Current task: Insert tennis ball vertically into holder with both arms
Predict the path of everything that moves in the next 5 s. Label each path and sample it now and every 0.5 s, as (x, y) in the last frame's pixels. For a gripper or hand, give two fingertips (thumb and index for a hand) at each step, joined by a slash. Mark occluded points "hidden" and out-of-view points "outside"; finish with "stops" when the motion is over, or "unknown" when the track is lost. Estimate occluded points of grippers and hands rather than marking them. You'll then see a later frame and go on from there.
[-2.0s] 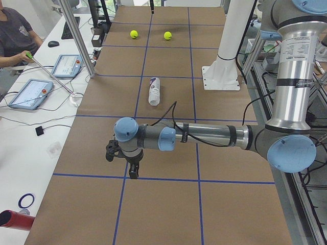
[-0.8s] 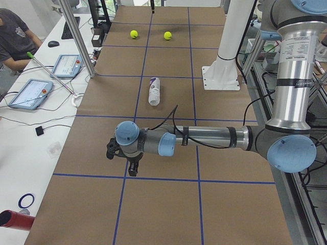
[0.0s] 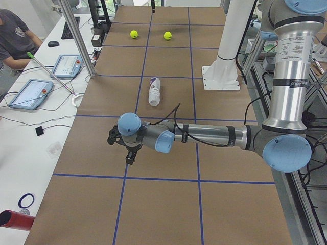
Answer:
robot's left gripper: (133, 160)/(139, 144) (132, 156)/(139, 141) (126, 147)/(133, 131) (114, 123)/(123, 110) (118, 100)/(128, 90) (130, 80)/(140, 73) (142, 75)/(153, 69) (142, 76)/(153, 74) (145, 74)/(156, 74) (148, 75)/(159, 76) (150, 78)/(160, 79)

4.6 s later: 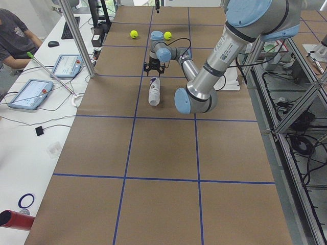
clear tennis ball can: (154, 91) (154, 91) (154, 91) (154, 91) (154, 91) (154, 90) (152, 86) (151, 75) (150, 64) (149, 56) (151, 59)
robot's left gripper: (148, 76)/(159, 78) (151, 78)/(161, 80) (151, 79)/(162, 81) (150, 81)/(161, 82) (150, 82)/(161, 83) (150, 82)/(160, 83) (146, 76)/(155, 77) (137, 57)/(146, 58) (137, 46)/(146, 43) (143, 46)/(151, 42) (145, 52)/(152, 48)
robot's right gripper: (158, 14)/(157, 10) (158, 14)/(157, 11) (158, 14)/(157, 11) (158, 14)/(157, 11) (158, 14)/(157, 11) (158, 14)/(157, 11) (158, 14)/(157, 10) (158, 14)/(157, 10) (157, 14)/(156, 11) (155, 19)/(155, 16) (156, 21)/(156, 19)

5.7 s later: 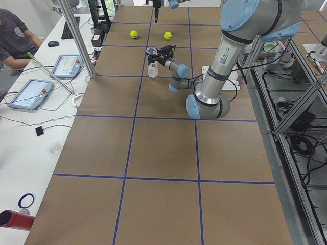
yellow tennis ball: (168, 36) (168, 36) (168, 36) (168, 36) (168, 36) (168, 36) (168, 36) (167, 36) (165, 36) (161, 36) (157, 36)
robot's right gripper: (156, 23)/(157, 20) (157, 23)/(157, 21) (157, 25)/(158, 22) (162, 29)/(162, 26) (166, 34)/(167, 31) (168, 37)/(168, 33) (168, 38)/(168, 34) (168, 38)/(168, 35) (166, 39)/(166, 36) (159, 40)/(161, 38) (156, 38)/(158, 36)

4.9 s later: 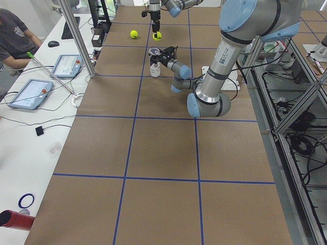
yellow tennis ball: (157, 36) (156, 37) (155, 37) (154, 39) (153, 42) (153, 45) (153, 47) (154, 59) (155, 73) stops
robot's right gripper: (156, 38)/(158, 36) (155, 37)/(157, 36) (154, 38)/(157, 37) (153, 40)/(156, 39) (152, 43)/(154, 41) (151, 47)/(154, 45) (152, 49)/(154, 47) (151, 49)/(155, 47) (151, 49)/(155, 46) (147, 45)/(151, 42) (142, 36)/(146, 33)

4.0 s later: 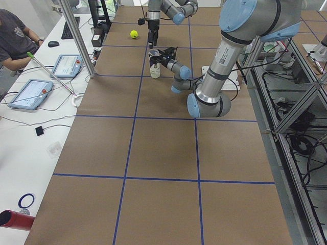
hand on the right: outside outside outside (28, 19)/(29, 16) (2, 17)/(0, 12) (1, 17)/(0, 12) (1, 17)/(0, 13) (1, 17)/(0, 12) (1, 15)/(0, 11) (1, 14)/(0, 9) (8, 14)/(8, 9)
robot's right gripper: (151, 49)/(155, 46) (147, 45)/(152, 42) (143, 37)/(146, 33) (136, 31)/(139, 26) (133, 33)/(136, 28) (134, 35)/(136, 29) (134, 37)/(137, 30) (135, 38)/(137, 32) (134, 38)/(136, 33) (131, 37)/(133, 33) (136, 41)/(139, 38)

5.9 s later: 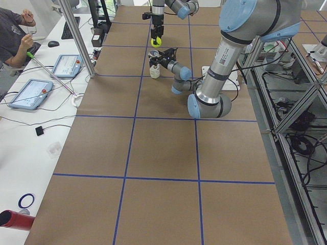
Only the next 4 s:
yellow tennis ball: (156, 42) (155, 44) (154, 46) (154, 47) (153, 49) (154, 56) (154, 62) (155, 67) (155, 67)
hand on the left: (29, 35)/(32, 35) (21, 31)/(23, 31) (12, 28)/(15, 27) (5, 26)/(8, 24) (2, 28)/(4, 25) outside outside outside outside
hand on the right: (26, 15)/(27, 11) (21, 16)/(21, 12) (16, 17)/(15, 13) (12, 18)/(10, 13) (11, 17)/(9, 13) outside outside outside outside
robot's right gripper: (155, 45)/(159, 43) (155, 49)/(159, 46) (154, 50)/(158, 47) (152, 51)/(157, 48) (152, 51)/(156, 49) (151, 50)/(157, 47) (150, 49)/(156, 45) (148, 47)/(154, 44) (147, 46)/(154, 43)

